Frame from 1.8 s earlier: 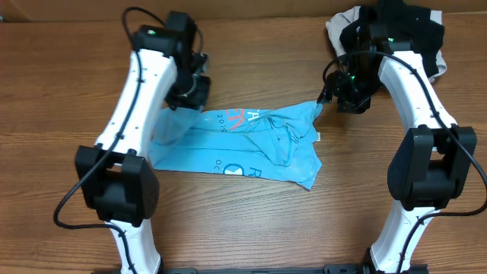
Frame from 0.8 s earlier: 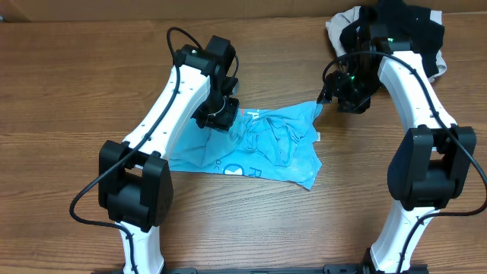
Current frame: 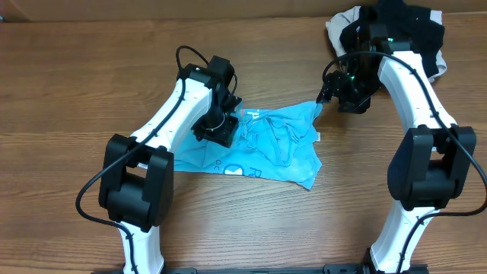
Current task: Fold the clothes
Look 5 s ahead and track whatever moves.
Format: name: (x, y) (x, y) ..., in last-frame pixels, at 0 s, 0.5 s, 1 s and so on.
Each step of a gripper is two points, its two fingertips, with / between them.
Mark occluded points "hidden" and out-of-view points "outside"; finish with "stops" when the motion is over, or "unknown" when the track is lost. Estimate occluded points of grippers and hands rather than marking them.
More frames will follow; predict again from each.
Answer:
light blue printed T-shirt: (240, 144) (240, 144) (240, 144) (240, 144) (240, 144) (240, 144) (252, 142) (265, 135) (274, 126) (254, 134) (242, 138)
robot's left gripper: (213, 139)/(229, 145) (229, 147)/(229, 147) (240, 161)/(271, 174) (226, 127)/(260, 137) (188, 98)/(224, 103) (186, 97)/(222, 103) (180, 96)/(216, 102) (162, 88)/(200, 96) (103, 81)/(143, 78) (97, 77)/(137, 72) (107, 90)/(144, 85)
robot's right gripper: (317, 102)/(338, 110) (317, 102)/(338, 110) (318, 110)/(339, 118) (299, 133)/(322, 139) (298, 134)/(323, 139) (288, 142)/(306, 144) (304, 141)/(306, 141) (337, 138)/(337, 139) (305, 100)/(306, 101) (229, 126)/(233, 125) (214, 146)/(236, 139)

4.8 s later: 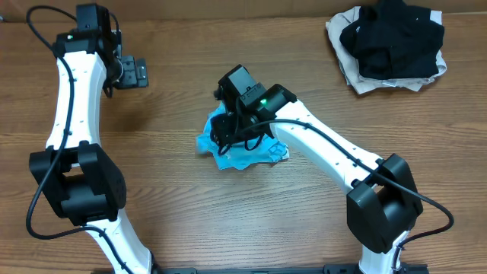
light blue printed T-shirt: (242, 139) (242, 138) (242, 137) (240, 135) (239, 144) (241, 145) (236, 146) (229, 148) (222, 150) (226, 146) (230, 141)
robot's right gripper: (212, 140)/(231, 136) (236, 133)/(264, 126) (252, 147)/(253, 147) (223, 172)/(226, 171) (220, 176)/(237, 169) (230, 103)/(256, 96) (249, 112)/(261, 108) (245, 106)/(245, 106) (184, 127)/(193, 120) (229, 136)/(247, 128) (263, 144)/(263, 144)

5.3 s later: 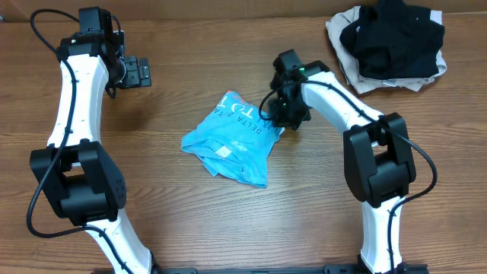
light blue printed T-shirt: (234, 139) (234, 139) (234, 139) (234, 139) (234, 139) (235, 139) (245, 138) (251, 138) stops
robot's left gripper: (109, 85)/(146, 80) (111, 80)/(147, 75) (112, 78)/(148, 73) (112, 79)/(148, 74) (112, 79)/(148, 74) (112, 79)/(148, 74) (115, 86)/(150, 81) (118, 80)/(153, 75) stops
robot's right gripper: (279, 125)/(279, 125) (290, 110)/(298, 111) (264, 90)/(284, 93) (231, 143)/(259, 134) (248, 175)/(274, 163) (266, 162)/(290, 156) (290, 136)/(313, 137) (315, 84)/(336, 96) (257, 107)/(287, 128) (243, 136)/(266, 163) (232, 144)/(256, 171)

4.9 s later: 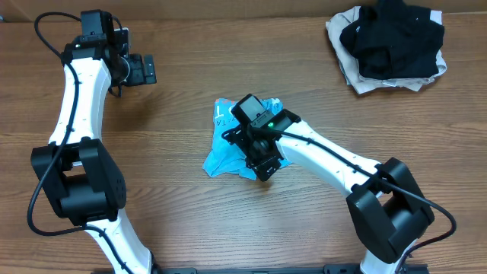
light blue printed T-shirt: (251, 138) (251, 138) (266, 116) (271, 105) (269, 102) (269, 97) (290, 80) (337, 45) (386, 13) (397, 17) (409, 36)
robot's right gripper: (234, 145)/(257, 172) (239, 147)/(259, 171) (286, 105)/(307, 129) (275, 115)/(298, 137) (270, 108)/(288, 126) (283, 106)/(286, 109) (298, 74)/(301, 76) (325, 22)/(326, 24) outside (421, 9)/(422, 13) (406, 47)/(422, 70)

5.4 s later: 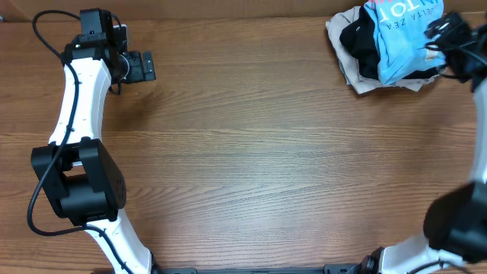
robot's left gripper: (116, 77)/(151, 71) (116, 77)/(152, 71) (116, 77)/(151, 71) (116, 77)/(152, 71) (116, 78)/(152, 72) (117, 78)/(152, 72) (116, 78)/(152, 72) (117, 78)/(152, 72) (117, 78)/(152, 72) (111, 38)/(158, 37) (70, 40)/(129, 38)
robot's right gripper: (431, 25)/(455, 55) (414, 32)/(454, 45) (403, 59)/(446, 67) (379, 70)/(426, 71) (353, 134)/(395, 131) (347, 154)/(387, 149) stops

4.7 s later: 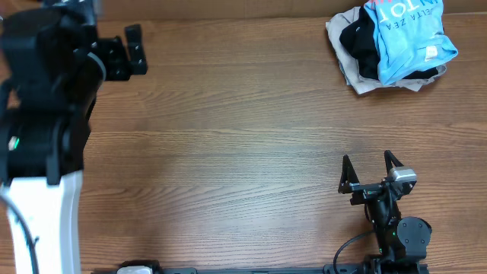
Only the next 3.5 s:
robot's left gripper: (81, 33)/(137, 32) (81, 58)/(136, 56) (105, 123)/(151, 119) (109, 154)/(151, 148) (115, 166)/(155, 159) stops

